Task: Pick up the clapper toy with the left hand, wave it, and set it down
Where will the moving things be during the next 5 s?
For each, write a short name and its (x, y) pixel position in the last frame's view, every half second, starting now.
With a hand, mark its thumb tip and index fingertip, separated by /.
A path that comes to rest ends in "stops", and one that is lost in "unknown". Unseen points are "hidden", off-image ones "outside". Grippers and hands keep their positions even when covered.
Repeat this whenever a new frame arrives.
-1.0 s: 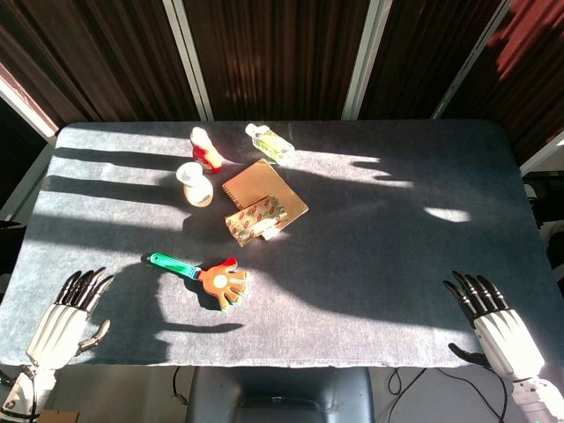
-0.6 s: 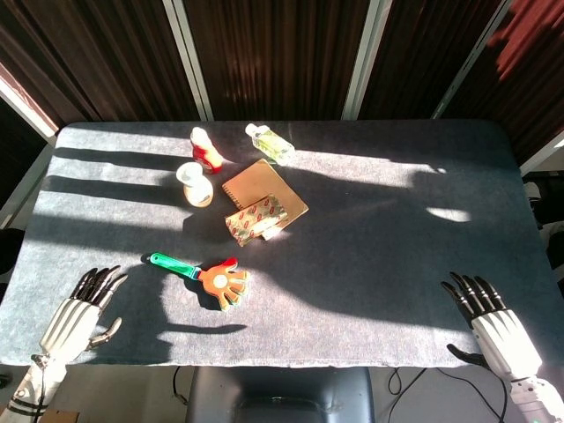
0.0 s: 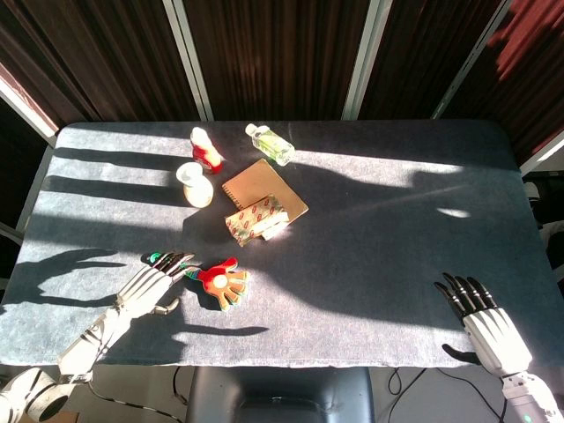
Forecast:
hand-shaped clapper toy with green handle: (205, 278) (205, 278) (204, 281) (204, 281) (205, 282) (210, 271) (196, 249) (129, 216) (175, 253) (147, 235) (137, 233)
left robot hand: (178, 299)/(196, 267) (182, 286)/(195, 262) (179, 293)/(195, 263) (184, 292)/(199, 265) (189, 289)/(199, 265) (193, 283)/(199, 267) (182, 269)/(184, 253) (144, 266)/(140, 244) (165, 276)/(168, 258) (148, 273)/(150, 251) (144, 276)/(147, 253)

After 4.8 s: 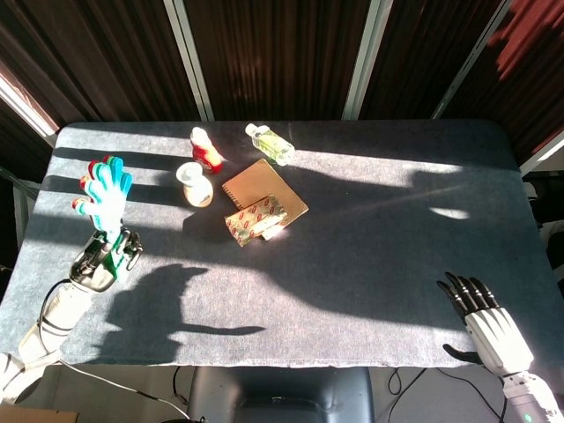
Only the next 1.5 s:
hand-shaped clapper toy with green handle: (107, 211) (181, 266) (201, 280) (204, 281)
left robot hand: (129, 269)/(129, 243) (168, 286)/(175, 268) (182, 291)/(189, 274) (177, 297)/(194, 270)

